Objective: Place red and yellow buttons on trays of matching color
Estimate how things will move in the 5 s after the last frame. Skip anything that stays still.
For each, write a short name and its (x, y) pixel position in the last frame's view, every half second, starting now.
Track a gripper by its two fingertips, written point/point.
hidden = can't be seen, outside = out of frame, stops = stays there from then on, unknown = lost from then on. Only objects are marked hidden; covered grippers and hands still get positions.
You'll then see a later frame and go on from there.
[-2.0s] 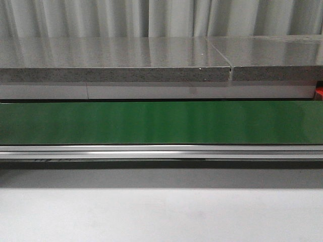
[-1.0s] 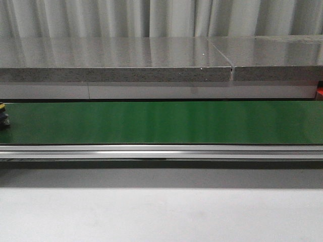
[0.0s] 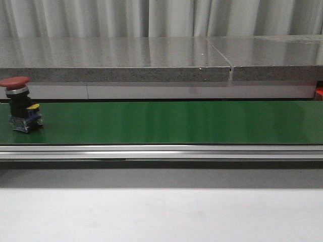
red push button: (22, 105) (39, 104) (58, 104) (76, 104) (94, 104) (112, 104) (131, 104) (150, 104) (168, 103) (187, 103) (206, 103)

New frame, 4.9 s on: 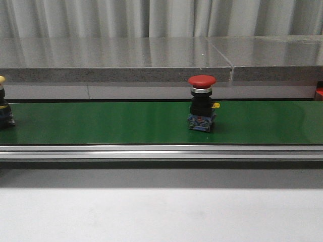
red push button: (202, 103) (219, 103) (237, 103) (255, 103) (275, 103) (296, 103) (315, 103) hidden hidden hidden hidden
yellow push button: (0, 103) (12, 103) (28, 103) (45, 102) (63, 102) (82, 102) (99, 102) (117, 102) (134, 102) (151, 102) (169, 101)
robot's right gripper: outside outside outside outside outside outside (304, 97)/outside outside outside outside outside

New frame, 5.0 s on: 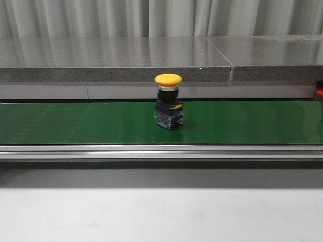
yellow push button: (169, 101) (184, 101) (200, 101) (221, 101) (239, 101) (259, 100) (271, 100) hidden hidden hidden hidden
robot's right gripper: outside outside outside outside (316, 65)/outside (264, 82)/(294, 78) (264, 94)/(279, 92) outside outside outside outside

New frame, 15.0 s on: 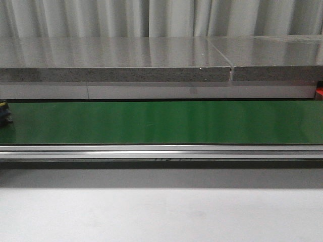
red push button: (0, 101) (9, 101) (25, 101) (41, 101) (61, 101) (77, 101) (94, 101) (112, 101) (130, 100) (147, 100) (164, 100)

